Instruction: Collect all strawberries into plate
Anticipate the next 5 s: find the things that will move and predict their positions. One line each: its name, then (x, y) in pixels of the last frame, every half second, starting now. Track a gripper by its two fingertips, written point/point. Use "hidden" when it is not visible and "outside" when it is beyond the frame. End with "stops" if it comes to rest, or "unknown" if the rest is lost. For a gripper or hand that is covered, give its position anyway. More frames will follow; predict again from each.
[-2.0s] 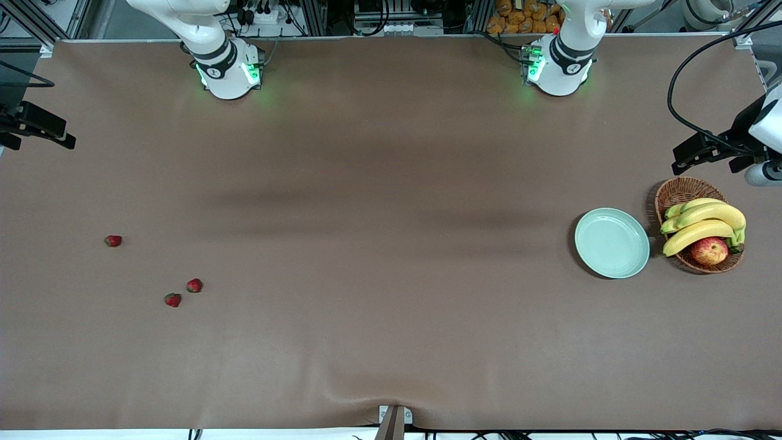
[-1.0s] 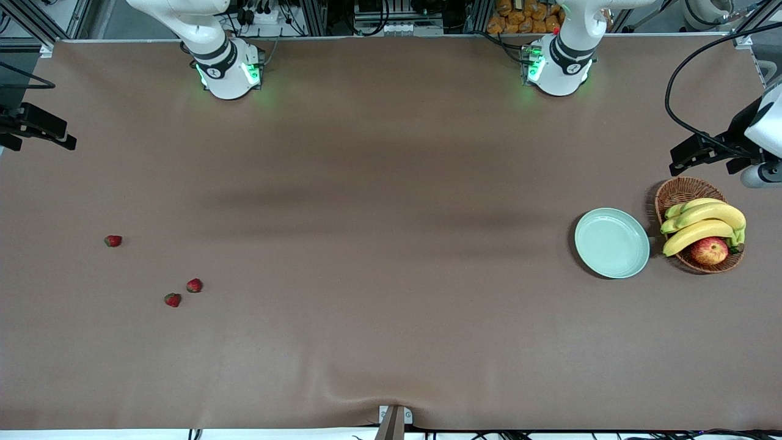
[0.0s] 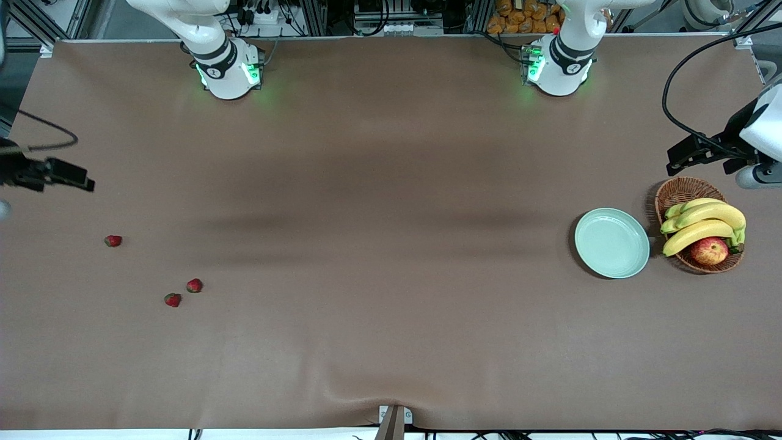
red strawberry: (194, 286) (194, 286) (194, 286) hidden hidden hidden (194, 286) (194, 287) (209, 292) (263, 296) hidden
robot's right gripper: (47, 188)/(93, 188) (117, 242)/(156, 240) (169, 271)/(203, 268) (175, 288)/(207, 290) (177, 280)/(207, 285) (179, 278)/(208, 284) (180, 279)/(208, 285) (191, 281)/(201, 283) (195, 293)/(205, 294) (287, 285)/(298, 283) (377, 257)/(388, 255)

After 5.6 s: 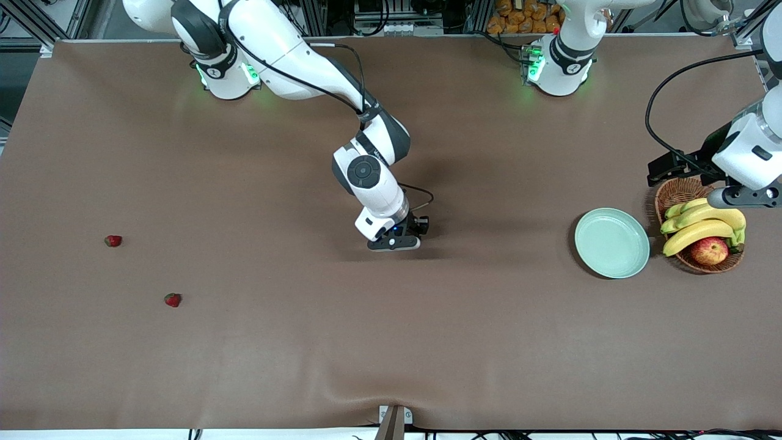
robot's left gripper: (651, 183)/(699, 182) (627, 193)/(672, 193) (554, 211)/(597, 212) (481, 227)/(520, 227) (451, 243)/(488, 242) (420, 247)/(455, 248) (401, 247)/(433, 249) (399, 245)/(426, 246) (397, 243)/(421, 245) (399, 243)/(419, 245) (403, 243)/(414, 244)
robot's right gripper: (405, 238)/(419, 237) (365, 256)/(398, 256) (236, 294)/(273, 295) (158, 308)/(196, 299) (137, 327)/(173, 311) (149, 315)/(182, 300) (152, 310)/(184, 297) (152, 308)/(184, 296) (157, 307)/(183, 297) (168, 301)/(179, 296) (173, 303)/(183, 298)

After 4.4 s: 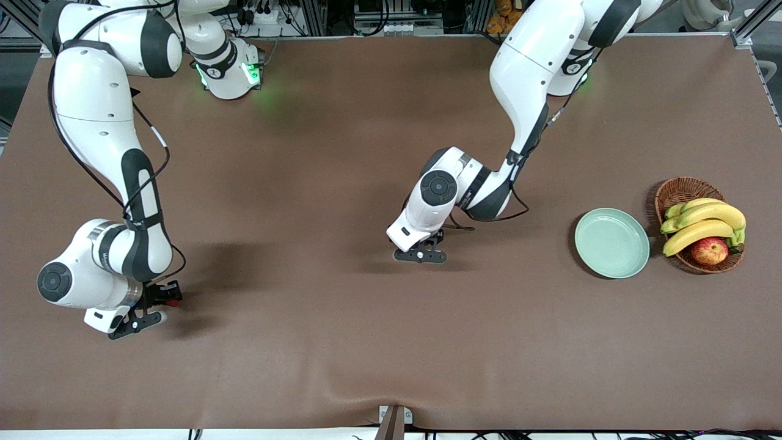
red strawberry: (172, 299) (175, 304) (194, 292) (231, 276) hidden hidden hidden (448, 208) (461, 209) stops
robot's left gripper: (399, 243)/(419, 245) (400, 243)/(417, 244) (403, 244)/(414, 245) (410, 248)/(421, 248) (458, 257)/(470, 257) (522, 259)/(533, 259) (568, 255)/(579, 256) (601, 250)/(612, 252) (594, 248)/(623, 253) (582, 253)/(615, 260) (529, 247)/(562, 251)
robot's right gripper: (168, 300)/(178, 296) (171, 305)/(182, 300) (191, 292)/(202, 286) (224, 279)/(236, 272) (281, 261)/(292, 253) (358, 236)/(369, 228) (410, 227)/(421, 220) (442, 209)/(453, 205) (455, 208)/(467, 205) (449, 213)/(480, 204) (419, 225)/(455, 218)

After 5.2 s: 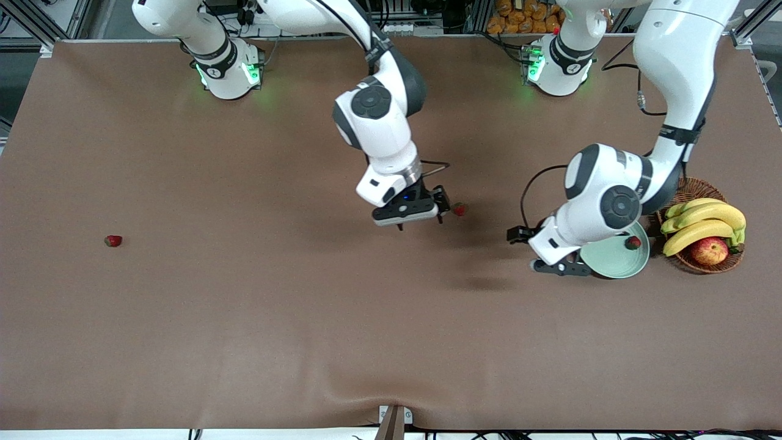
red strawberry: (459, 209) hidden hidden hidden hidden hidden hidden hidden hidden hidden (600, 263)
robot's left gripper: (512, 241)/(545, 245) (458, 216)/(490, 217) (452, 212)/(483, 214) (447, 212)/(473, 214) (448, 212)/(471, 214) (450, 211)/(465, 212) (453, 212)/(463, 212) (490, 228)/(500, 228) (564, 247)/(575, 249) (604, 246)/(615, 249) (597, 247)/(627, 254)
robot's right gripper: (402, 227)/(438, 221) (331, 240)/(369, 235) (234, 270)/(272, 262) (109, 263)/(146, 263) (52, 230)/(84, 241) (81, 232)/(110, 243) (93, 231)/(119, 241) (94, 236)/(121, 245) (99, 237)/(124, 246) (111, 237)/(124, 242) (114, 244)/(123, 247)

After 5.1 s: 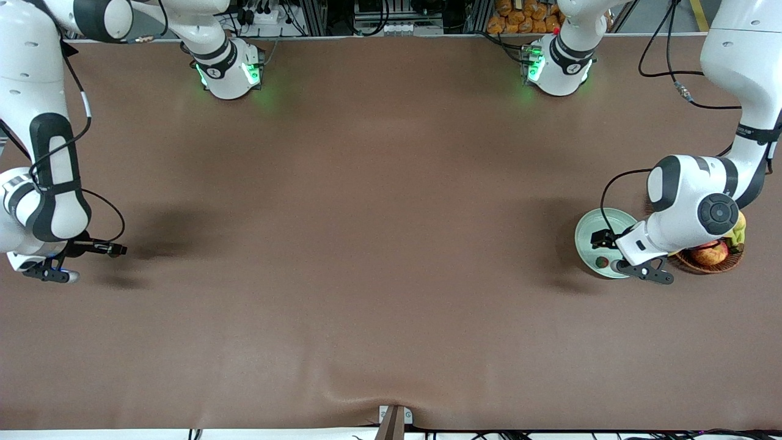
robot's left gripper: (595, 247)/(628, 256) (583, 254)/(617, 263) (563, 255)/(598, 263) (550, 255)/(584, 263) (549, 255)/(584, 263) (521, 244)/(556, 250) (497, 239)/(532, 243) (473, 252)/(507, 258) (451, 257)/(484, 266) (432, 265)/(464, 276) (423, 268)/(453, 279)
robot's right gripper: (114, 249)/(123, 251) (153, 279)/(165, 278) (263, 282)/(274, 278) (358, 264)/(369, 260) (413, 257)/(424, 254) (420, 258)/(438, 252) (407, 272)/(439, 263) (342, 293)/(379, 287) (291, 295)/(330, 291) (247, 301)/(287, 299) (192, 292)/(233, 289)

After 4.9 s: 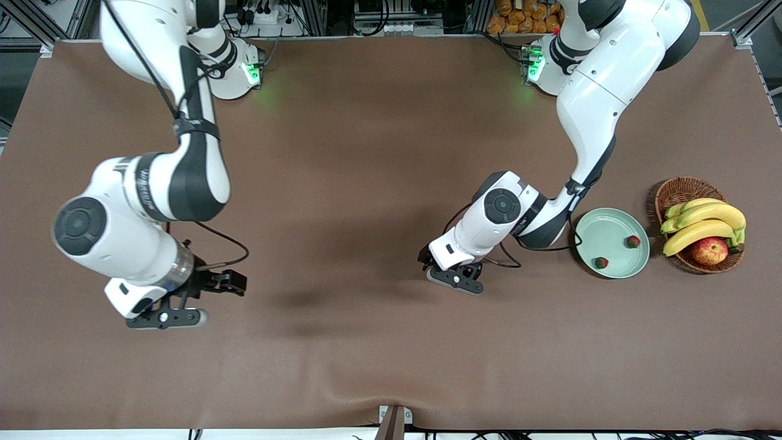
robot's left gripper: (424, 268)/(455, 279) (421, 268)/(445, 278) (422, 270)/(441, 278) (424, 271)/(440, 278) (428, 277)/(438, 281) (456, 278)/(468, 281) (501, 267)/(512, 270) (542, 250)/(553, 253) (583, 241)/(594, 245) (592, 235)/(618, 244) (593, 244)/(626, 256)
robot's right gripper: (199, 294)/(239, 291) (147, 270)/(189, 266) (95, 215)/(140, 212) (80, 173)/(127, 172) (68, 166)/(115, 167) (59, 159)/(107, 159) (55, 154)/(103, 153) (43, 150)/(92, 149) stops

